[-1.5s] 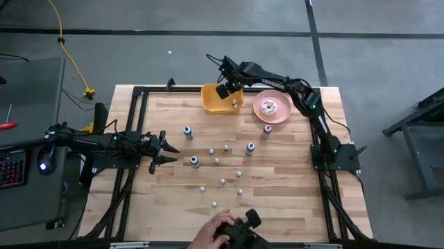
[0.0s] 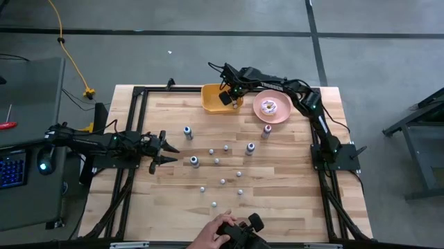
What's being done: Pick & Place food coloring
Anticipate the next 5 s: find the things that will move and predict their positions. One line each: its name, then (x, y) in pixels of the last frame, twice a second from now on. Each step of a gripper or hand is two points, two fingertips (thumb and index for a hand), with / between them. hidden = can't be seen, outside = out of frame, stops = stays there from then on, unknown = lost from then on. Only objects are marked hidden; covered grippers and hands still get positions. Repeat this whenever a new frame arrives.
human hand: (230, 237)/(234, 223) (230, 237)/(234, 223) (230, 237)/(234, 223) (230, 237)/(234, 224) (231, 238)/(234, 224) (231, 239)/(235, 225) (230, 245)/(238, 232) outside outside outside outside
robot's right gripper: (234, 96)/(236, 95) (234, 97)/(236, 96) (234, 97)/(236, 96) (233, 101)/(235, 100) (233, 100)/(235, 99) (232, 100)/(237, 97) (232, 96)/(237, 93) (228, 94)/(232, 89) (225, 124)/(225, 118) (233, 143)/(231, 137) (231, 152)/(231, 145)

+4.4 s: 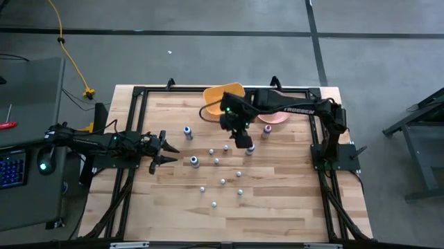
robot's right gripper: (231, 139)/(229, 133) (232, 152)/(232, 144) (227, 152)/(227, 145) (228, 150)/(227, 144) (227, 148)/(226, 142) (227, 150)/(226, 144) (226, 150)/(225, 145) (226, 148)/(225, 146) (223, 146)/(223, 144) (214, 122)/(214, 120) (220, 93)/(221, 91)

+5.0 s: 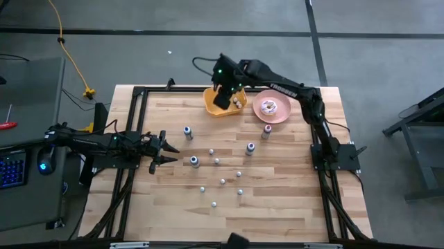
human hand: outside (226, 248)/(239, 233) (231, 242)/(238, 226) (234, 233)/(241, 219) (233, 229)/(239, 215) (234, 226)/(240, 212) (232, 226)/(239, 213) (232, 226)/(239, 213) (233, 227)/(239, 213) (230, 239)/(237, 221) outside
robot's right gripper: (220, 93)/(221, 91) (229, 83)/(230, 81) (231, 91)/(232, 89) (234, 87)/(236, 87) (233, 92)/(235, 91) (236, 92)/(238, 90) (236, 94)/(238, 92) (236, 95)/(238, 93) (235, 95)/(238, 92) (230, 86)/(232, 83) (226, 97)/(227, 93)

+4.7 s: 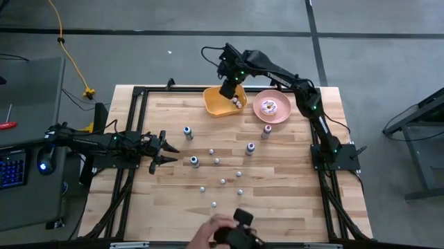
robot's right gripper: (226, 87)/(228, 83) (225, 106)/(225, 101) (227, 141)/(225, 137) (228, 168)/(228, 164) (225, 178)/(225, 173) (214, 158)/(215, 153) (210, 154)/(212, 147) stops

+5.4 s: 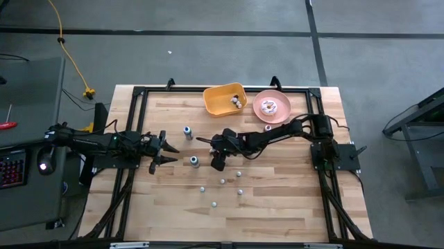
robot's right gripper: (210, 153)/(212, 148) (210, 153)/(212, 148) (210, 153)/(212, 149) (211, 152)/(212, 150) (211, 152)/(211, 150) (209, 149)/(209, 147) (206, 127)/(207, 125) (212, 102)/(213, 100) (224, 98)/(225, 97) (230, 102)/(231, 101) (234, 101)/(235, 100)

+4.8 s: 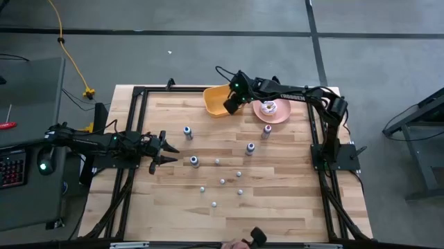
robot's right gripper: (232, 99)/(233, 98) (234, 101)/(235, 100) (233, 103)/(235, 102) (234, 106)/(235, 106) (233, 107)/(236, 106) (232, 104)/(235, 102) (227, 98)/(231, 95) (230, 107)/(232, 102) (233, 136)/(232, 130) (241, 168)/(241, 162) (246, 187)/(248, 182)

